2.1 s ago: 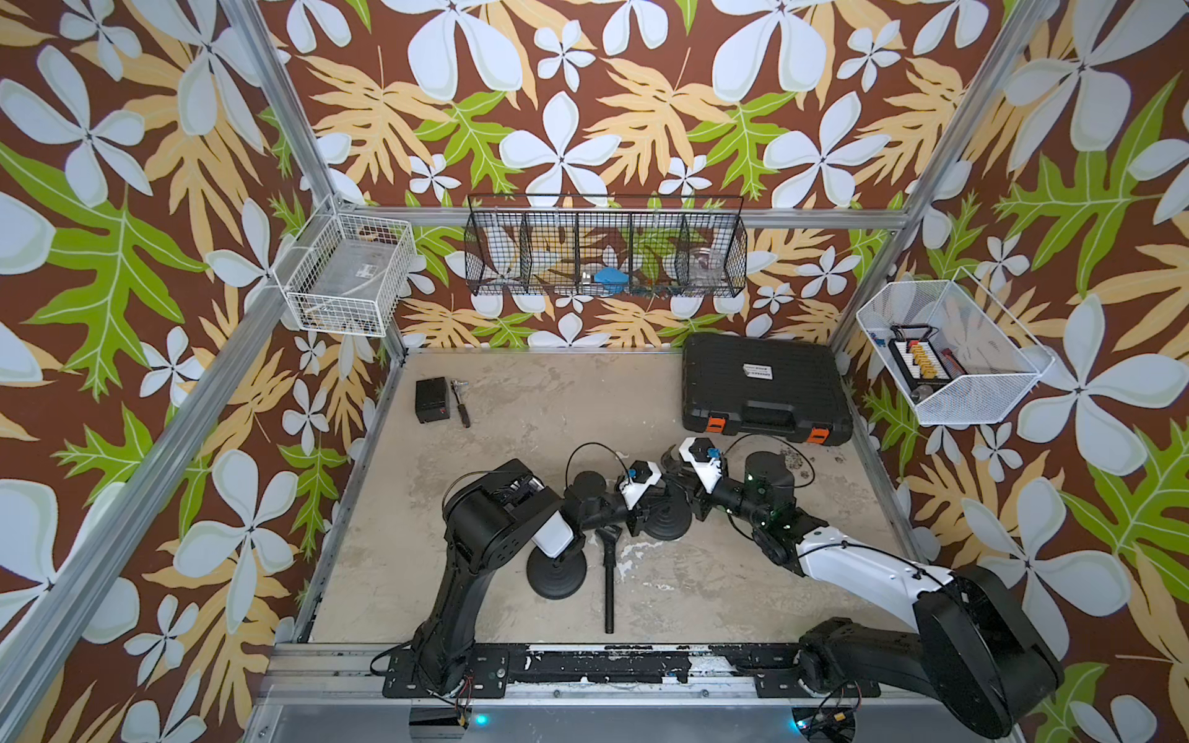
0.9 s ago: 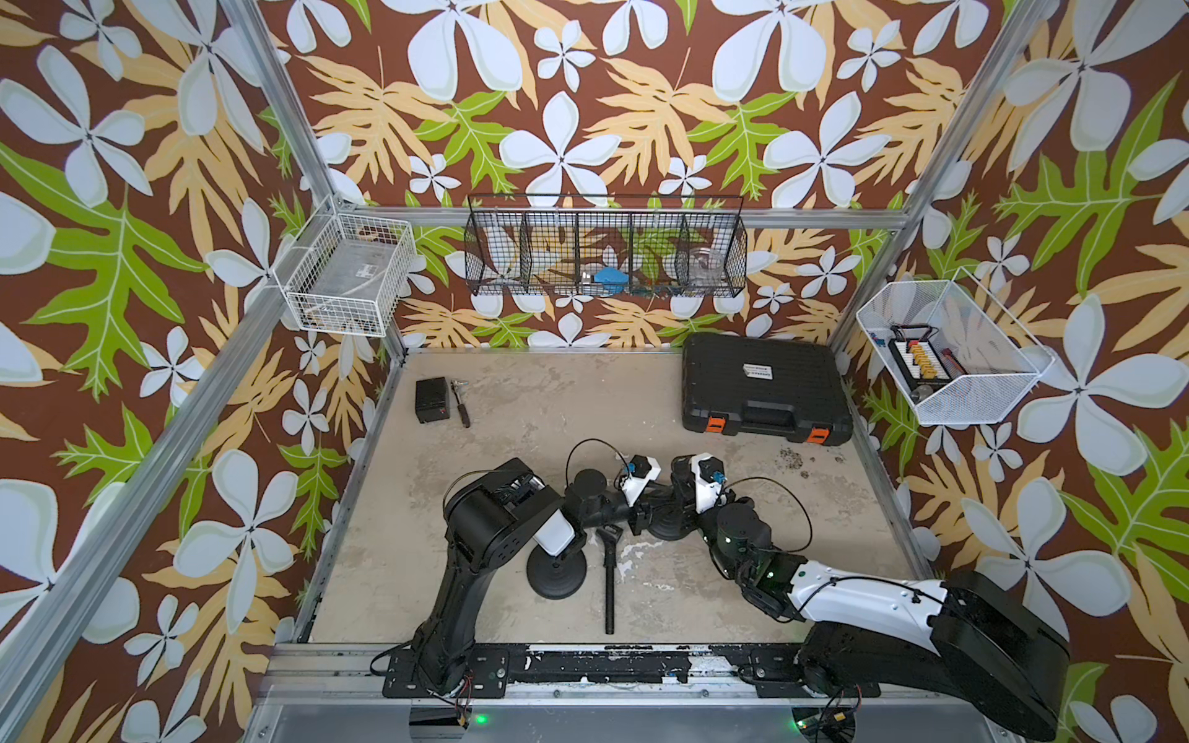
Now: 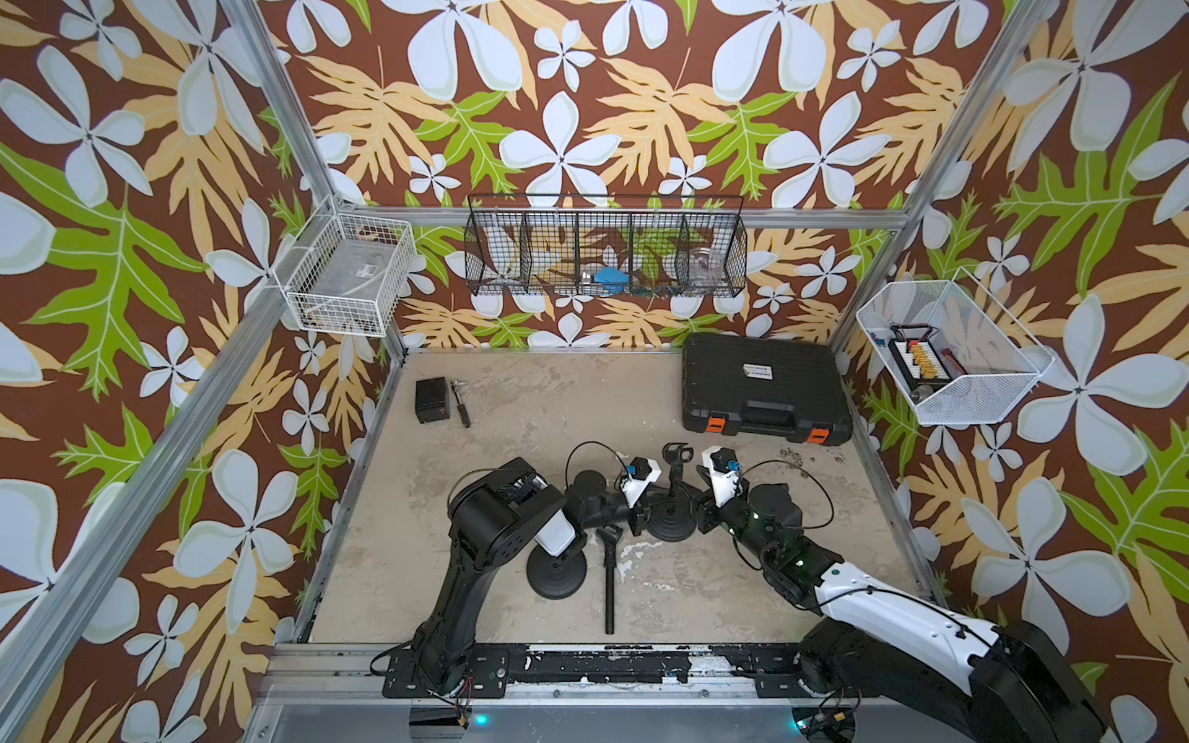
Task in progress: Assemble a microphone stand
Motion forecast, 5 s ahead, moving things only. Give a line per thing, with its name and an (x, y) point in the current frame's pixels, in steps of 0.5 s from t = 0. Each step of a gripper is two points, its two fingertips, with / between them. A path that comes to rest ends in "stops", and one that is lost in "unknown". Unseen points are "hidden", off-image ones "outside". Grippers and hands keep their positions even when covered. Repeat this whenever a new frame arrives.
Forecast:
black round stand base: (671, 516) (671, 516) (672, 499) (668, 457) (653, 444) (638, 441) (628, 442) (621, 440) (614, 432) (607, 424) (605, 420)
black pole with microphone clip: (674, 476) (674, 476) (674, 461) (673, 418) (661, 403) (649, 398) (642, 399) (638, 396) (632, 388) (626, 381) (623, 377)
robot's left gripper: (674, 495)/(677, 500) (674, 495)/(677, 501) (668, 480)/(678, 499) (638, 445)/(650, 455) (594, 421)/(609, 418) (591, 439)/(604, 431) (607, 446)/(614, 439) (612, 444)/(614, 441) (603, 444)/(604, 441) (600, 425)/(601, 421) (592, 402)/(593, 397)
robot's right gripper: (675, 480)/(696, 469) (661, 472)/(674, 462) (665, 461)/(673, 454) (664, 410)/(674, 403) (651, 386)/(660, 379) (638, 393)/(646, 384) (633, 395)/(639, 385) (630, 397)/(636, 387) (628, 402)/(637, 394) (608, 378)/(646, 362) (637, 389)/(658, 363)

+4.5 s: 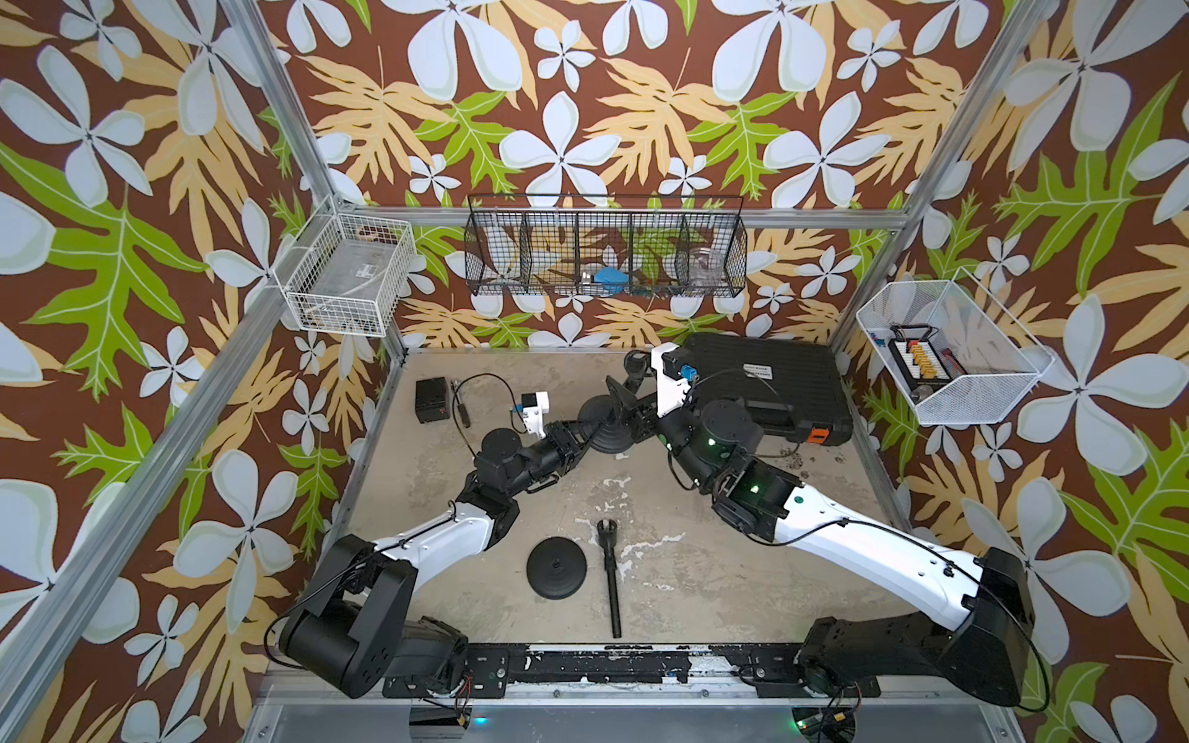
black round stand base: (607, 424) (605, 420) (603, 417) (604, 418) (600, 418) (595, 415) (592, 412) stops
black pole with microphone clip: (626, 381) (623, 377) (620, 373) (619, 373) (613, 373) (608, 369) (604, 366) stops
robot's left gripper: (600, 425)/(601, 421) (592, 402)/(593, 397) (592, 416)/(593, 411) (595, 419)/(596, 414) (596, 420)/(597, 415) (585, 415)/(586, 411) stops
robot's right gripper: (608, 378)/(646, 362) (637, 389)/(658, 363) (632, 391)/(645, 366) (618, 378)/(625, 357) (614, 377)/(616, 372) (605, 370)/(616, 366) (610, 378)/(634, 355) (598, 378)/(609, 351) (592, 371)/(595, 363) (591, 365)/(601, 360) (597, 370)/(629, 350)

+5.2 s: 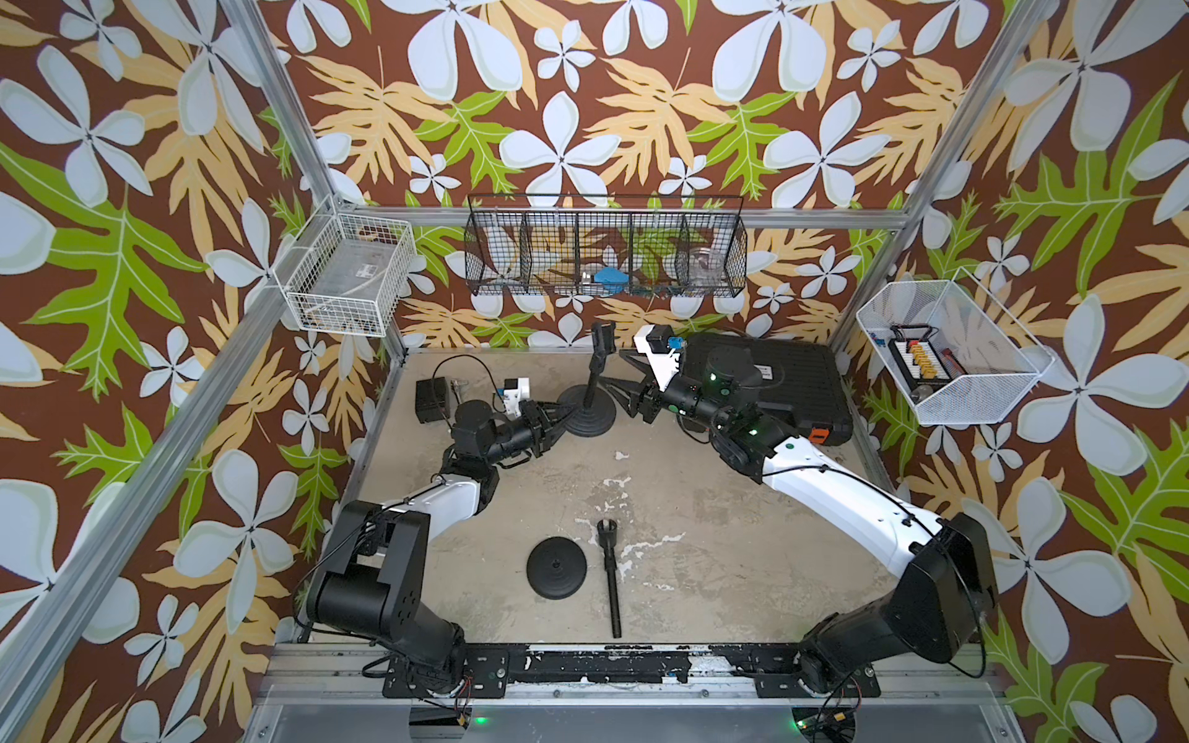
robot's right gripper: (599, 379)/(618, 354) (588, 370)/(595, 350) (590, 373)/(592, 364) (594, 374)/(602, 367) (595, 372)/(624, 358) (599, 378)/(611, 353) (588, 379)/(591, 364) (591, 380)/(599, 373) (586, 374)/(622, 359) (589, 377)/(601, 352) (582, 374)/(584, 368)

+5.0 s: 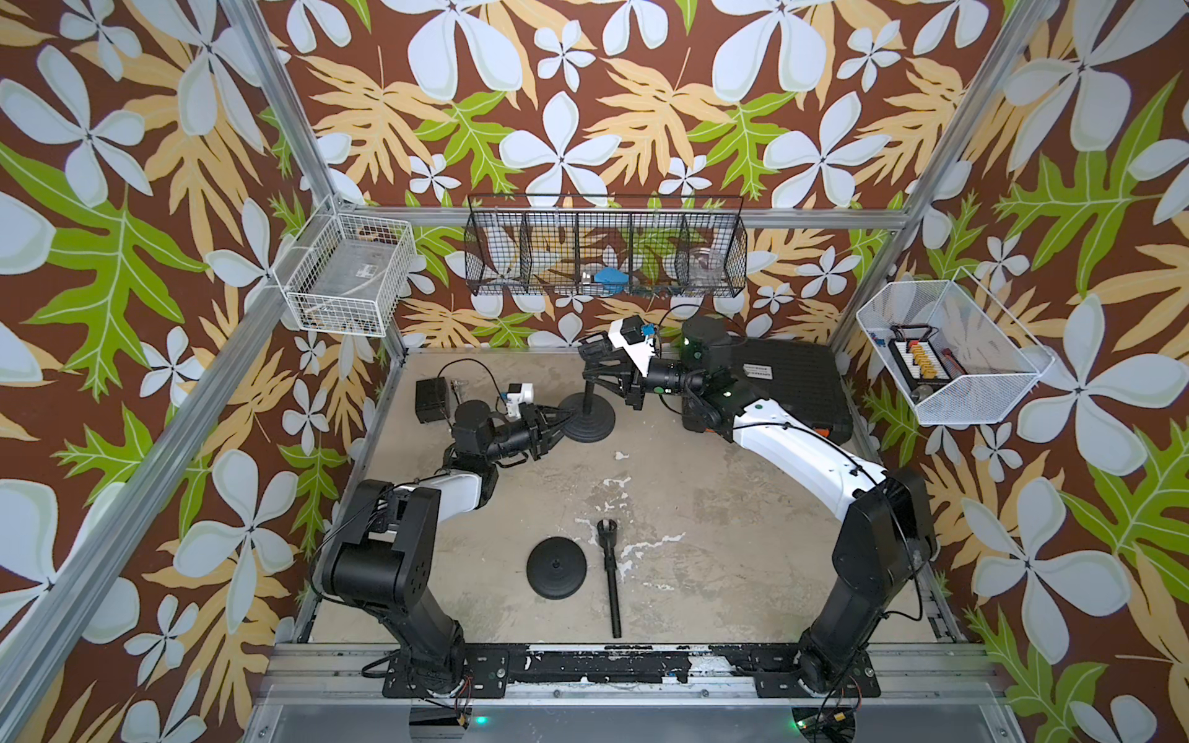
black round stand base: (587, 416) (587, 416) (587, 416) (587, 416) (587, 418) (589, 421) (572, 401) (544, 366) (537, 368) (535, 379) (529, 399)
black pole with microphone clip: (591, 373) (589, 371) (587, 370) (587, 370) (587, 373) (590, 376) (583, 357) (571, 327) (567, 330) (564, 341) (552, 360)
robot's left gripper: (578, 418)/(577, 412) (577, 421)/(577, 415) (577, 419)/(577, 413) (577, 418)/(577, 413) (578, 419)/(578, 413) (580, 423)/(580, 418) (578, 419)/(577, 413) (544, 379)/(546, 374) (517, 324)/(523, 321) (524, 357)/(528, 352) (526, 399)/(529, 394)
robot's right gripper: (582, 374)/(584, 368) (577, 369)/(589, 365) (577, 382)/(601, 356) (575, 381)/(584, 357) (576, 376)/(578, 368) (582, 376)/(593, 371) (571, 386)/(609, 365) (611, 448)/(640, 424) (622, 449)/(651, 428) (630, 457)/(659, 437) (639, 466)/(667, 447)

